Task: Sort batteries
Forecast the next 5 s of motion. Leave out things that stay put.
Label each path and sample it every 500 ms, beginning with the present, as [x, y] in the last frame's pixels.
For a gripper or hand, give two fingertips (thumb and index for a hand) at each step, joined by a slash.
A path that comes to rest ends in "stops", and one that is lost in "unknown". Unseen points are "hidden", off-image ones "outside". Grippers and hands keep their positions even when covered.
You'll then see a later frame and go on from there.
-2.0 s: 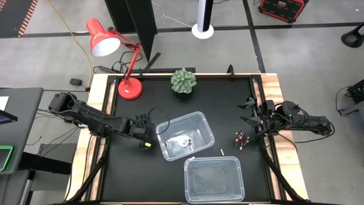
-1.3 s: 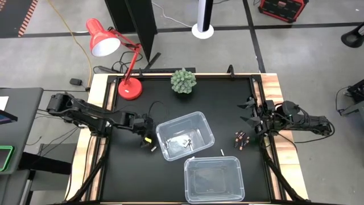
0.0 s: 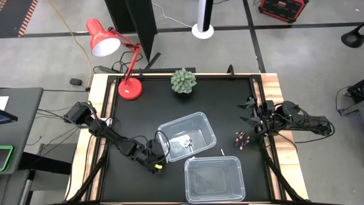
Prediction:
robot's left gripper: [164, 156]/[166, 162] [165, 156]/[166, 162] [165, 153]/[168, 159] [163, 152]/[167, 158] [162, 153]/[166, 159] [159, 153]/[162, 158] [158, 154]/[160, 159] [156, 156]/[157, 161] [155, 158]/[155, 158] [155, 157]/[155, 158] [153, 155]/[153, 156]

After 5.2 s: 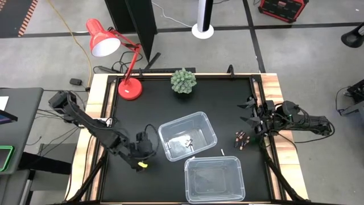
clear plastic bin with silver batteries: [188, 136] [188, 136] [188, 136] [188, 136] [188, 136] [188, 136] [188, 136] [186, 136] [182, 136] [178, 136] [173, 136]
robot's left gripper: [155, 154]/[155, 155] [170, 138]/[170, 138] [177, 132]/[177, 133] [175, 125]/[176, 130] [175, 121]/[176, 127] [169, 117]/[170, 122] [168, 116]/[170, 121] [165, 123]/[166, 128] [162, 126]/[163, 131] stops
robot's right gripper: [241, 117]/[238, 106] [241, 117]/[238, 106] [240, 118]/[237, 106] [239, 118]/[236, 107] [238, 118]/[234, 109] [226, 125]/[225, 116] [224, 124]/[224, 115] [223, 131]/[222, 121] [213, 134]/[213, 125] [200, 126]/[202, 117] [188, 119]/[191, 109]

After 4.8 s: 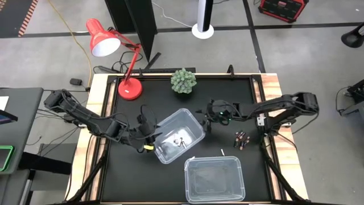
clear plastic bin with silver batteries: [176, 136] [170, 136] [164, 136] [163, 136] [163, 136] [163, 136] [161, 134] [159, 133] stops
silver battery: [176, 141] hidden hidden hidden hidden [155, 140] [155, 138] [151, 136] hidden hidden hidden
robot's left gripper: [161, 127]/[162, 133] [162, 128]/[163, 133] [170, 135]/[170, 141] [170, 138]/[170, 143] [170, 152]/[168, 157] [175, 168]/[173, 173] [175, 170]/[173, 175] [172, 157]/[171, 162] [169, 139]/[169, 144] [167, 129]/[167, 134] [168, 123]/[168, 129]
robot's right gripper: [193, 122]/[195, 112] [182, 116]/[184, 107] [192, 116]/[194, 106] [217, 122]/[220, 113] [223, 125]/[226, 116] [223, 125]/[226, 116] [225, 132]/[226, 122] [235, 126]/[242, 118] [238, 131]/[243, 123] [239, 134]/[243, 124] [239, 135]/[243, 126]

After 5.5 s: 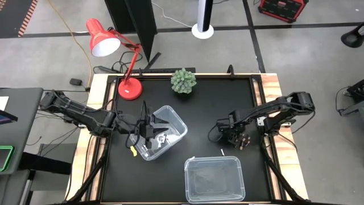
black-gloved hand: outside outside outside outside outside outside outside [228, 198]/[235, 192] [227, 178]/[235, 170] outside outside
robot's left gripper: [169, 123]/[169, 129] [169, 123]/[169, 129] [169, 123]/[169, 129] [169, 123]/[169, 129] [169, 123]/[169, 129] [169, 123]/[169, 129] [174, 129]/[174, 135] [176, 131]/[175, 137] [173, 131]/[172, 136] [178, 130]/[177, 135] [179, 163]/[176, 168]
robot's right gripper: [235, 135]/[239, 127] [235, 132]/[235, 130] [230, 129]/[231, 127] [228, 128]/[228, 127] [228, 128]/[228, 128] [226, 118]/[227, 114] [222, 97]/[226, 92] [225, 86]/[227, 81] [229, 84]/[232, 80] [221, 78]/[223, 73] [230, 84]/[231, 79]

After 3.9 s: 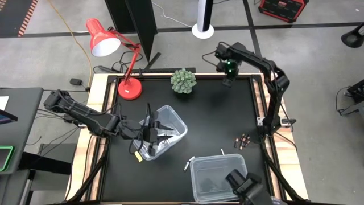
robot's left gripper: [173, 131]/[173, 136] [176, 129]/[175, 134] [178, 154]/[176, 159] [182, 172]/[179, 180] [181, 165]/[182, 174] [184, 165]/[185, 175] [184, 163]/[186, 173] [185, 163]/[187, 171] [184, 163]/[186, 170] [183, 167]/[184, 168] [178, 168]/[178, 169]
robot's right gripper: [230, 84]/[232, 80] [223, 80]/[225, 76] [228, 82]/[230, 76] [234, 96]/[235, 91] [232, 101]/[233, 95] [228, 105]/[229, 99] [225, 106]/[227, 100] stops

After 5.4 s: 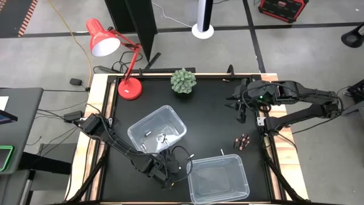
silver battery: [148, 133] [146, 129] [146, 129] hidden hidden [146, 129] [146, 128] [145, 125] [145, 126] [146, 129] [148, 127]
silver battery: [179, 168] [175, 167] [172, 167] hidden hidden hidden hidden hidden hidden [161, 140] [166, 133]
robot's left gripper: [175, 168]/[175, 170] [172, 166]/[172, 168] [170, 164]/[170, 167] [161, 133]/[161, 135] [159, 118]/[159, 120] [158, 115]/[159, 116] [157, 117]/[158, 119] [157, 118]/[158, 120] [158, 119]/[158, 121] [158, 122]/[159, 125] [162, 121]/[163, 125]
robot's right gripper: [225, 106]/[226, 100] [225, 106]/[226, 100] [225, 106]/[226, 100] [227, 116]/[227, 109] [222, 130]/[222, 123] [223, 141]/[223, 135] [225, 145]/[224, 138] [225, 144]/[224, 138] [225, 144]/[224, 138] [225, 144]/[224, 138] [223, 140]/[223, 133]

